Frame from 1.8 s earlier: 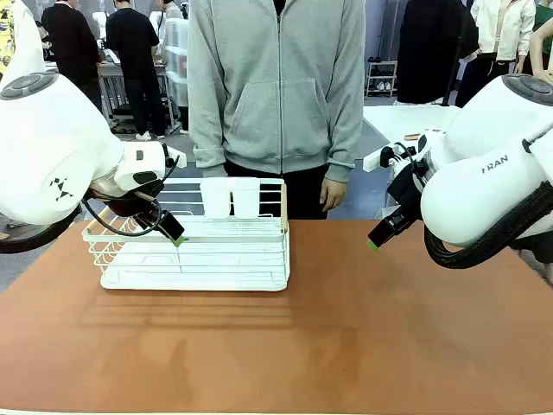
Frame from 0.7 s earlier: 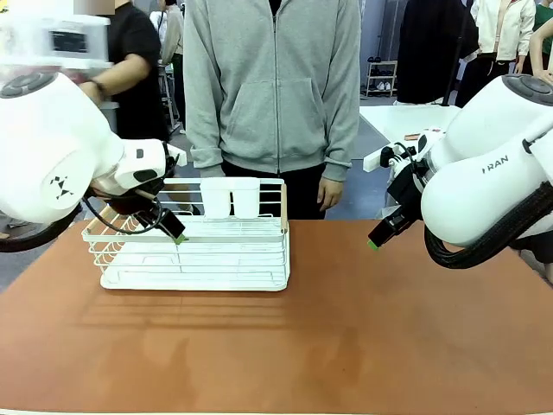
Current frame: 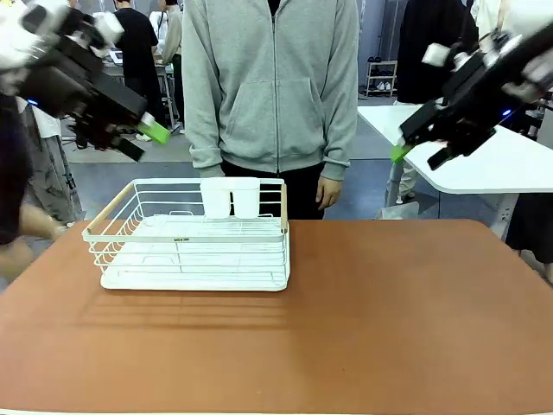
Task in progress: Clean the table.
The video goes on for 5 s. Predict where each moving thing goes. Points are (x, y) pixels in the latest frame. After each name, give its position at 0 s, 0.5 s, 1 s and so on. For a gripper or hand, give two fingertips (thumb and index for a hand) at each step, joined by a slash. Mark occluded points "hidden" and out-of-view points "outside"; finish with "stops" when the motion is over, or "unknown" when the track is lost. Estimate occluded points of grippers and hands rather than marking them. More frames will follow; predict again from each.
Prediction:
pink lint roller: hidden hidden (429, 136) (429, 136) (429, 136) (429, 136) (429, 136) (432, 136) (416, 130) (353, 129) (279, 128)
hand on the left: (220, 201)/(215, 210) (222, 201)/(217, 210) (224, 201)/(218, 209) (225, 201)/(220, 209) (225, 201)/(220, 210) (225, 203)/(220, 212) (254, 205)/(249, 214) (322, 190)/(316, 198) (379, 131)/(375, 140) (356, 109)/(351, 118) (285, 119)/(278, 130)
hand on the right: (317, 201)/(320, 210) (319, 202)/(321, 211) (320, 202)/(323, 211) (321, 201)/(324, 210) (325, 193)/(327, 202) (333, 176)/(335, 184) (363, 146)/(367, 152) (403, 133)/(412, 134) (407, 121)/(416, 124) (359, 109)/(363, 115) (306, 119)/(309, 127)
robot's left gripper: (165, 142)/(143, 156) (41, 105)/(48, 147) outside outside outside stops
robot's right gripper: (428, 167)/(394, 158) (491, 158)/(478, 114) outside outside outside stops

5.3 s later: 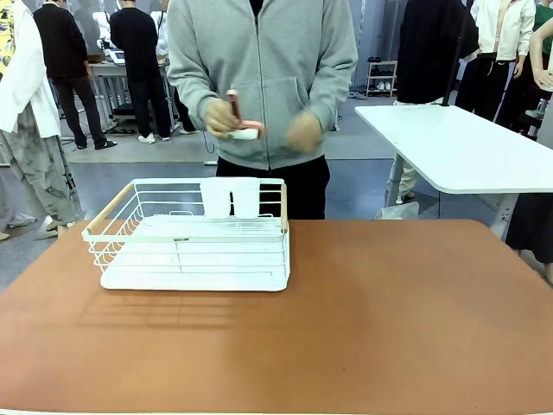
pink lint roller: (243, 121) (159, 124) (132, 148) (132, 153) (123, 155) (111, 159) (103, 160) (103, 161) (105, 161) (107, 162) (110, 163)
hand on the left: (239, 122)/(230, 132) (151, 120)/(138, 132) (128, 138)/(113, 149) (127, 144)/(112, 153) (118, 145)/(102, 155) (107, 150)/(91, 159) (101, 150)/(84, 160) (100, 151)/(84, 161) (102, 152)/(86, 162) (104, 153)/(88, 163) (106, 154)/(90, 164)
hand on the right: (289, 138)/(294, 149) (342, 192)/(346, 200) (346, 208)/(348, 218) (355, 214)/(360, 221) (332, 219)/(339, 225) (325, 218)/(332, 224) (325, 218)/(331, 224) (327, 217)/(332, 223) stops
robot's left gripper: outside outside outside outside outside outside/(1, 148) (42, 100)/(37, 155) (67, 121)/(58, 171) (80, 131)/(68, 179) (86, 138)/(76, 176) (88, 151)/(85, 165)

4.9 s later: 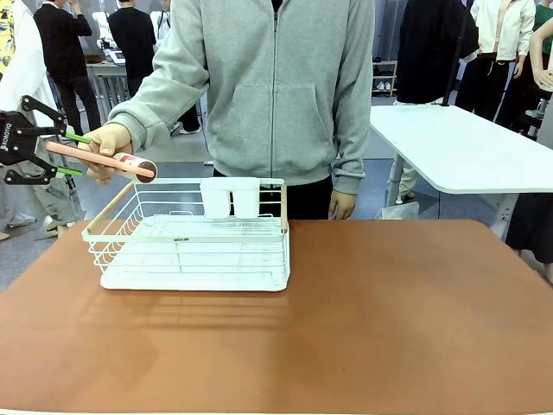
white wire dish rack: (192, 237) (192, 237) (192, 237) (192, 237) (192, 237) (192, 237) (190, 232) (200, 220) (253, 177) (297, 147) (300, 141)
hand on the left: (106, 154)/(90, 163) (107, 156)/(92, 164) (93, 152)/(81, 167) (160, 156)/(150, 169) (177, 183)/(171, 193) (143, 206)/(133, 217) (132, 212)/(115, 222) (146, 204)/(126, 213) (190, 166)/(176, 178) (231, 142)/(217, 154) (237, 137)/(221, 149)
hand on the right: (330, 214)/(334, 222) (330, 214)/(334, 222) (328, 215)/(332, 221) (325, 216)/(330, 222) (316, 214)/(320, 220) (298, 215)/(304, 228) (277, 214)/(292, 232) (279, 205)/(294, 224) (322, 167)/(337, 177) (354, 144)/(369, 152) (356, 138)/(372, 148)

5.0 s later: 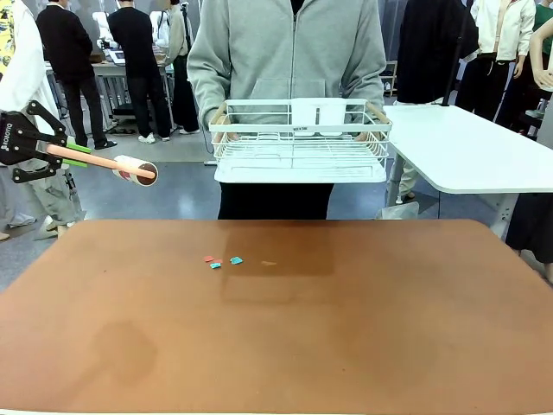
white wire dish rack: (300, 141) (288, 139) (272, 132) (256, 126) (254, 123) (258, 124) (263, 124) (268, 124) stops
pink lint roller: (110, 164) (110, 164) (101, 171) (75, 190) (64, 205) (83, 208) (102, 211) (128, 220) (139, 225) (145, 228) (149, 231)
hand on the left: (237, 137)/(221, 149) (229, 137)/(213, 147) (217, 131)/(203, 140) (204, 125)/(190, 134) (201, 122)/(188, 132) (205, 122)/(193, 132) (209, 122)/(197, 131) (215, 122)/(202, 131) stops
hand on the right: (356, 138)/(372, 148) (346, 138)/(360, 146) (329, 129)/(343, 137) (311, 122)/(324, 131) (306, 120)/(320, 128) (311, 121)/(324, 129) (315, 122)/(329, 130) (321, 121)/(335, 130) stops
robot's left gripper: (88, 153)/(86, 163) (88, 153)/(86, 163) (87, 157)/(83, 167) (37, 175)/(27, 181) (56, 185)/(47, 188) (49, 182)/(39, 185) (84, 189)/(76, 191) (118, 200)/(110, 203) (128, 208)/(121, 211) (131, 211)/(126, 215) (138, 218)/(133, 222)

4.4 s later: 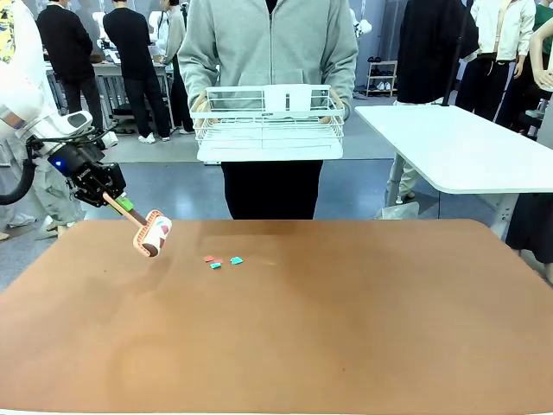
pink lint roller: (144, 227) (148, 230) (152, 234) (156, 237) (160, 242) (164, 244) (169, 245) (176, 246) (191, 247) (216, 250) (240, 252)
blue paper scrap: (215, 265) (215, 265) (215, 265) (215, 265) (215, 265) (215, 265) (215, 265) (215, 265) (222, 263) (239, 256) (256, 250)
teal paper scrap: (236, 260) (236, 260) (236, 260) (236, 260) (236, 260) (236, 260) (236, 260) (236, 260) (241, 260) (253, 261) (265, 262)
robot's left gripper: (130, 210)/(125, 214) (137, 218)/(132, 222) (138, 218)/(133, 222) (141, 220)/(136, 224) (145, 227)/(140, 230) (149, 228)/(144, 232) (154, 228)/(150, 232) (162, 228)/(158, 232) (174, 229)/(170, 234) (198, 233)/(194, 237) (225, 236)/(221, 241)

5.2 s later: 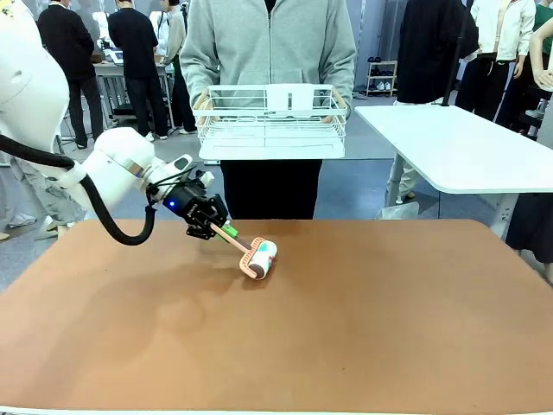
pink lint roller: (250, 253) (274, 256) (292, 252) (282, 221) (237, 202) (191, 196) (156, 204) (120, 212) (106, 212) stops
red paper scrap: hidden hidden (313, 251) (303, 218) (261, 199) (216, 194) (181, 204) (146, 214) (127, 219) (121, 223) (120, 224)
red paper scrap: hidden hidden (308, 249) (299, 217) (256, 199) (212, 195) (177, 204) (142, 214) (123, 217) (118, 221) (117, 222)
blue paper scrap: (263, 247) (287, 255) (305, 255) (297, 223) (255, 204) (210, 199) (175, 209) (139, 219) (121, 223) (116, 227) (115, 228)
robot's left gripper: (236, 237)/(232, 242) (263, 238)/(258, 242) (282, 238)/(277, 242) (266, 200)/(261, 206) (225, 175)/(220, 182) (169, 175)/(163, 182) (112, 183)/(104, 189) (105, 189)/(98, 195) (95, 189)/(85, 193) stops

